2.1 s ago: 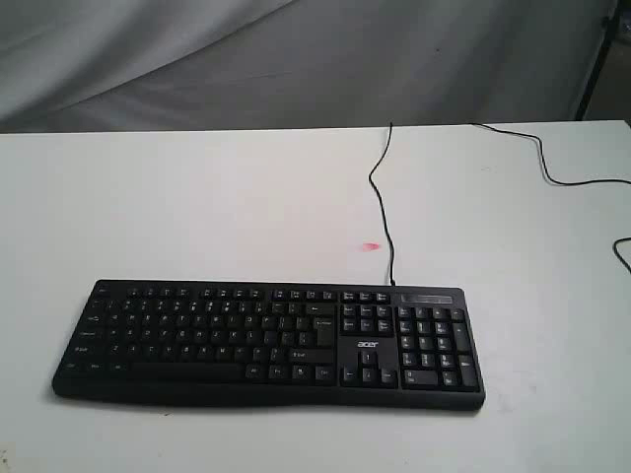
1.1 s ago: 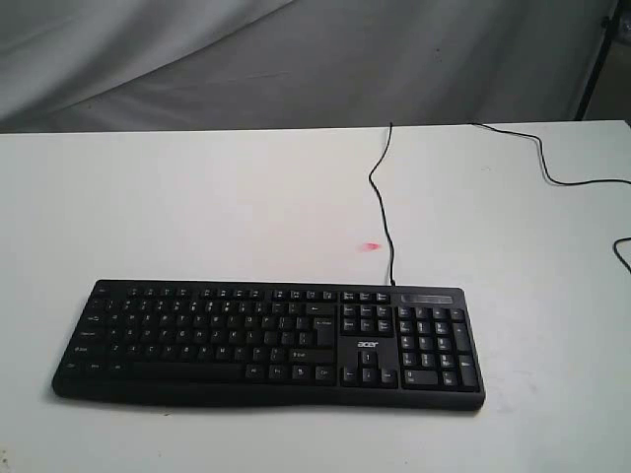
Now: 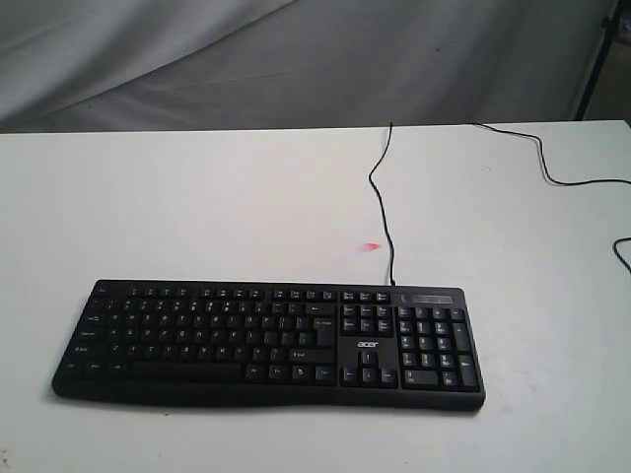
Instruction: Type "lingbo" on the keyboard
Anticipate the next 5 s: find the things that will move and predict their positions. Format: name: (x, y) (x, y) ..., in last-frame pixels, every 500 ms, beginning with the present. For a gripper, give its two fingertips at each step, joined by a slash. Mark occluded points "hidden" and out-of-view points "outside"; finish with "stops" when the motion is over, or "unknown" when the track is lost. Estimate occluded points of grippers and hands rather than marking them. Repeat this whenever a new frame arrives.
robot's right gripper: outside outside outside outside outside outside outside outside (415, 60)/(415, 60) (291, 187)/(291, 187) (242, 271)/(242, 271)

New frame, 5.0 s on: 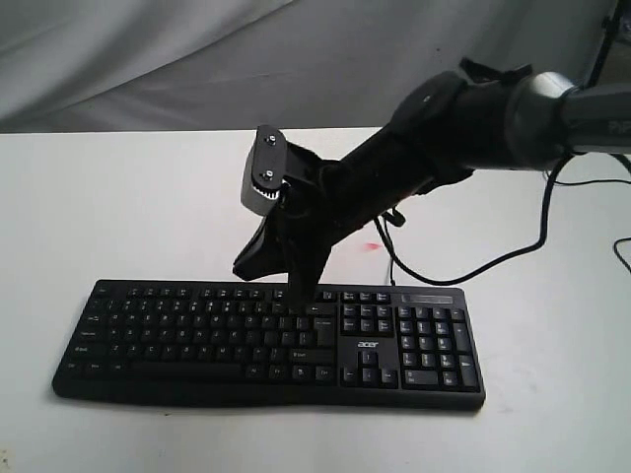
robot's right gripper: (242, 271)/(242, 271) (221, 256)/(221, 256) (196, 319)/(196, 319) (208, 308)/(208, 308) (215, 316)/(215, 316) (233, 318)/(233, 318) (240, 327)/(240, 327) (243, 331)/(243, 331) (244, 337)/(244, 337) (244, 335)/(244, 335) (233, 323)/(233, 323)

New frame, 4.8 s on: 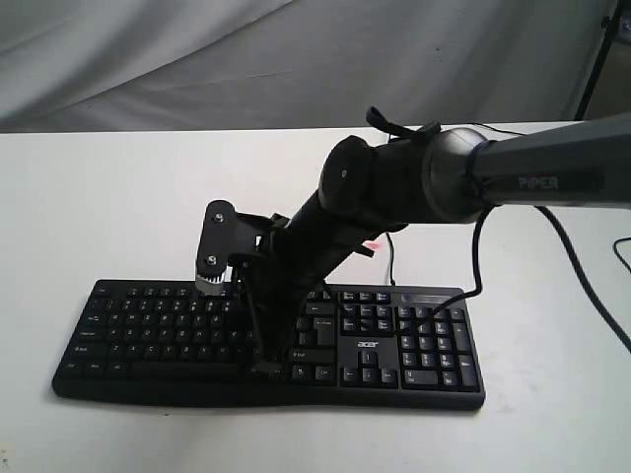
robot's right gripper: (236, 323)/(236, 323) (230, 322)/(230, 322) (215, 307)/(215, 307) (214, 307)/(214, 307) (222, 314)/(222, 314) (224, 314)/(224, 314) (224, 316)/(224, 316) (225, 319)/(225, 319) (227, 320)/(227, 320) (223, 310)/(223, 310) (213, 319)/(213, 319)

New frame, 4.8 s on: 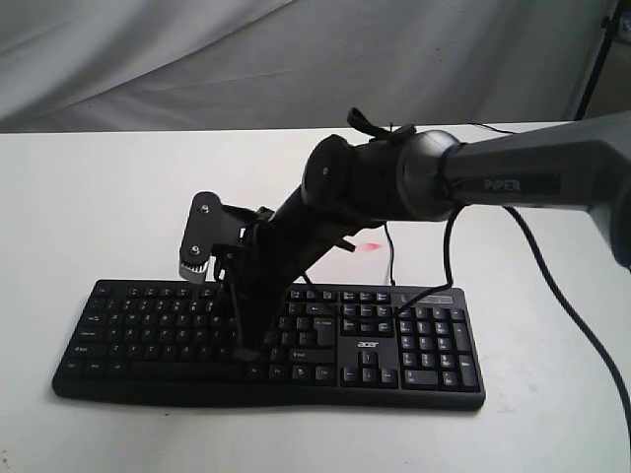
robot's right gripper: (220, 312)/(220, 312) (200, 335)/(200, 335) (190, 343)/(190, 343) (191, 343)/(191, 343) (196, 347)/(196, 347) (197, 347)/(197, 347) (198, 350)/(198, 350) (196, 341)/(196, 341) (193, 334)/(193, 334) (174, 322)/(174, 322) (168, 328)/(168, 328)

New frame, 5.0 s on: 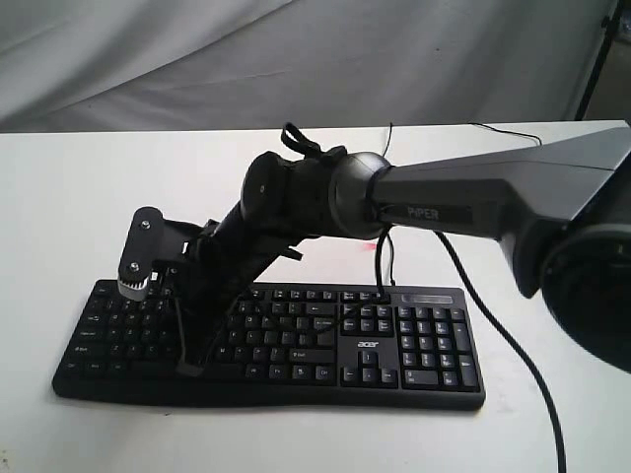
robot's right gripper: (168, 328)/(168, 328) (170, 329)/(170, 329) (172, 334)/(172, 334) (173, 336)/(173, 336) (174, 336)/(174, 336) (169, 327)/(169, 327) (168, 325)/(168, 325) (173, 344)/(173, 344) (174, 352)/(174, 352) stops

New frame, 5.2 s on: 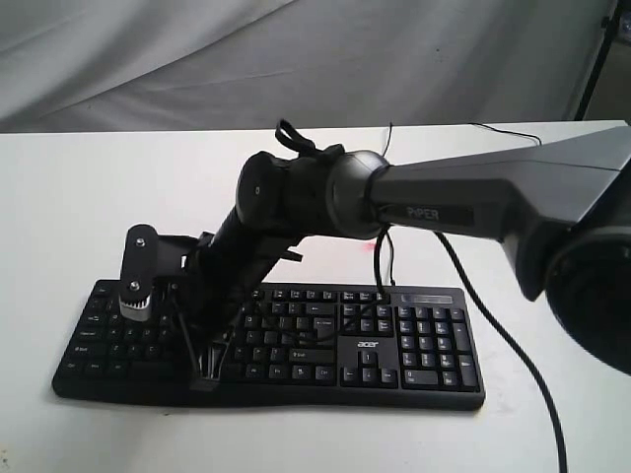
robot's right gripper: (173, 348)/(173, 348) (175, 336)/(175, 336) (206, 304)/(206, 304) (230, 298)/(230, 298) (242, 303)/(242, 303) (239, 300)/(239, 300) (241, 306)/(241, 306) (241, 318)/(241, 318) (240, 322)/(240, 322) (242, 324)/(242, 324) (237, 313)/(237, 313)

